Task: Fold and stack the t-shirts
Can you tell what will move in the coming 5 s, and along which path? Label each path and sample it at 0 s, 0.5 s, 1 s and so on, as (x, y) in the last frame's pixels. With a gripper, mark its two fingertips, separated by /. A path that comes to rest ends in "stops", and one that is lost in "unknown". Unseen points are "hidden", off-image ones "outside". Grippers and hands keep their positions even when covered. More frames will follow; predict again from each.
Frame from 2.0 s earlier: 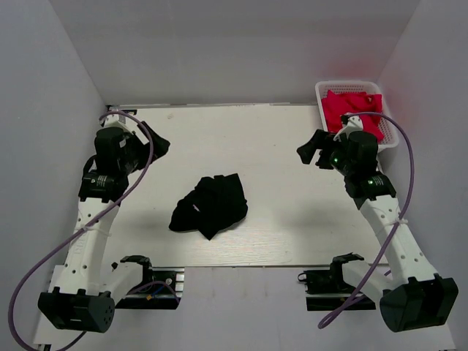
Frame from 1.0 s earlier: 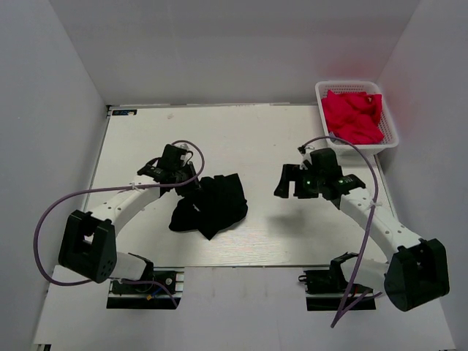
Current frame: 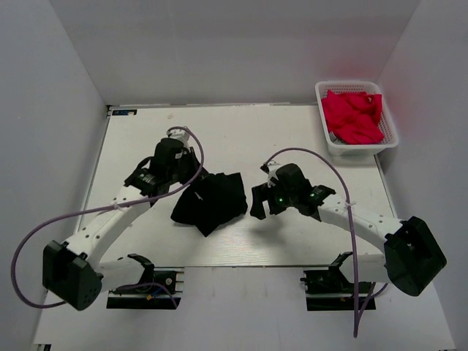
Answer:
black t-shirt: (211, 201) (208, 197) (205, 193) (216, 182) (238, 159) (240, 149) (286, 140) (280, 167) stops
robot's left gripper: (208, 173)/(208, 173) (205, 160)/(205, 160) (202, 159)/(202, 159) (196, 138)/(196, 138) (179, 87)/(179, 87) (188, 29)/(188, 29) (163, 52)/(165, 52) (171, 145)/(196, 139) (192, 195)/(215, 192) (192, 207)/(211, 204) (202, 199)/(202, 199)
robot's right gripper: (251, 212)/(268, 204) (240, 210)/(256, 199) (229, 195)/(229, 195) (257, 166)/(257, 166) (312, 104)/(312, 104) (292, 56)/(292, 56) (298, 58)/(298, 58) (230, 199)/(244, 188) (292, 178)/(314, 182) (316, 189)/(337, 199) (320, 189)/(339, 201)

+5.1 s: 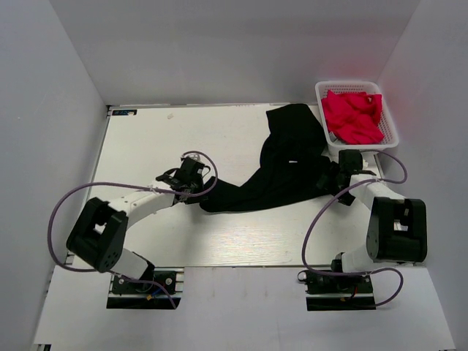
black t-shirt: (279, 168) (280, 167) (284, 153) (276, 135) (240, 148) (246, 136) (237, 61) (230, 123) (234, 174) (238, 178) (237, 181)
robot's left gripper: (202, 198)/(202, 198) (206, 193)/(206, 193) (205, 158)/(205, 158) (147, 96)/(147, 96) (87, 70)/(87, 70) (159, 38)/(159, 38) outside (156, 151)/(156, 151) (168, 227)/(189, 214) (183, 182)/(204, 172) (190, 181)/(210, 172)
robot's right gripper: (321, 188)/(339, 200) (326, 184)/(328, 185) (339, 148)/(339, 148) (397, 80)/(397, 80) (432, 50)/(432, 50) (341, 49)/(341, 49) outside (318, 144)/(318, 144) (309, 190)/(329, 199) (295, 172)/(314, 179) (288, 172)/(305, 180)

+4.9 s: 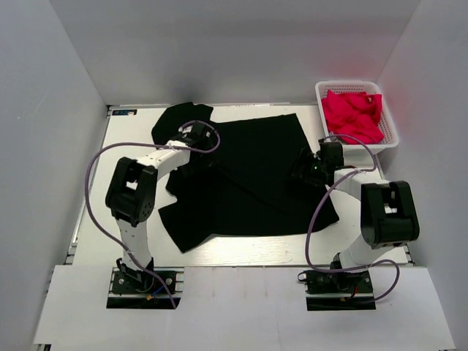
black t-shirt: (238, 178) (233, 191) (232, 194) (232, 195) (232, 195) (234, 194) (239, 194) stops
robot's left gripper: (193, 174)/(213, 165) (161, 215)/(181, 203) (145, 226)/(164, 210) (170, 175)/(190, 163) (165, 195)/(181, 187) (150, 198)/(150, 198) (154, 189)/(173, 176) (173, 171)/(191, 162) (177, 164)/(177, 164) (149, 177)/(151, 176) (124, 176)/(143, 166)
robot's right gripper: (288, 173)/(305, 181) (291, 171)/(307, 182) (301, 175)/(318, 187) (278, 148)/(297, 153) (262, 148)/(278, 153) (274, 145)/(290, 154) (283, 147)/(300, 155) (284, 145)/(300, 154) (286, 145)/(302, 154) (290, 144)/(306, 154) (289, 146)/(307, 153)

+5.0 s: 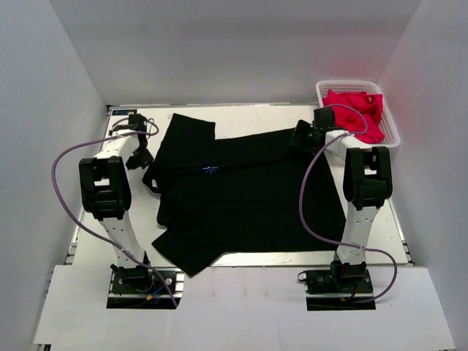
black t-shirt: (240, 193) (240, 193) (238, 191) (235, 176) (233, 171) (233, 171) (232, 173) (231, 176) (230, 177) (225, 168) (223, 164)
robot's left gripper: (122, 178)/(141, 168) (167, 146)/(186, 138) (181, 140)/(200, 135) (185, 111)/(202, 105) (178, 100)/(198, 94) (172, 206)/(190, 193) (169, 232)/(186, 214) (167, 259)/(186, 240) (173, 181)/(193, 167) (167, 163)/(185, 153) (164, 153)/(183, 144)
robot's right gripper: (290, 146)/(307, 154) (280, 141)/(300, 143) (274, 144)/(293, 146) (270, 125)/(288, 127) (272, 120)/(292, 120) (279, 175)/(298, 179) (279, 184)/(297, 189) (281, 189)/(300, 194) (282, 173)/(301, 179) (283, 159)/(302, 163) (280, 150)/(299, 153)

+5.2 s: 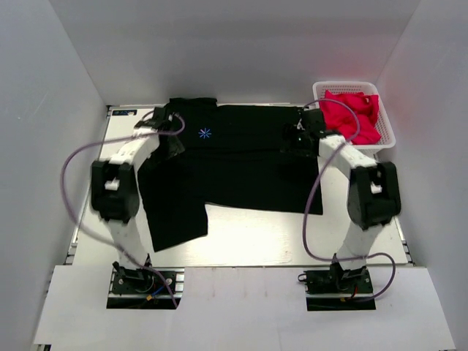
black t-shirt: (222, 164) (222, 164) (222, 164) (222, 164) (222, 164) (224, 170) (227, 168) (230, 158) (231, 151) (232, 147) (232, 147)
robot's left gripper: (158, 168)/(178, 157) (148, 243)/(169, 229) (154, 252)/(172, 237) (169, 239)/(169, 239) (168, 239)/(168, 239) (168, 242)/(168, 242) (172, 219)/(172, 219) (173, 165)/(173, 165) (171, 143)/(171, 143) (163, 137)/(180, 125) (158, 170)/(177, 158)
robot's right gripper: (279, 151)/(299, 154) (280, 178)/(300, 184) (281, 179)/(300, 185) (300, 200)/(320, 210) (305, 203)/(320, 212) (318, 218)/(318, 218) (316, 209)/(316, 209) (312, 176)/(312, 176) (314, 157)/(314, 157) (306, 141)/(322, 148) (289, 155)/(309, 160)

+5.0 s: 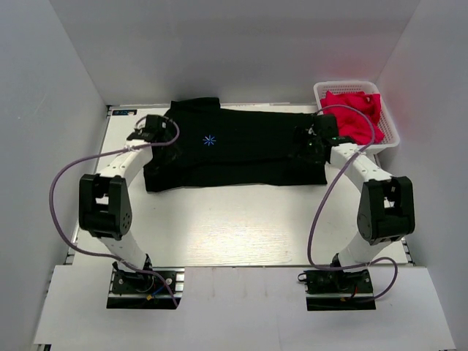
black t-shirt: (232, 147) (232, 148) (228, 175) stops
robot's left gripper: (158, 171)/(177, 158) (161, 186)/(178, 172) (149, 223)/(167, 206) (164, 214)/(179, 202) (175, 203)/(175, 203) (162, 207)/(177, 196) (168, 212)/(173, 208) (173, 200)/(173, 200) (182, 178)/(182, 178) (188, 167)/(191, 165) (169, 175)/(189, 166)
robot's right gripper: (289, 155)/(309, 160) (283, 170)/(302, 175) (284, 202)/(304, 207) (282, 200)/(301, 204) (281, 201)/(301, 205) (281, 201)/(301, 205) (281, 202)/(301, 206) (281, 202)/(301, 206) (281, 202)/(301, 206) (281, 201)/(301, 204) (282, 198)/(302, 202)

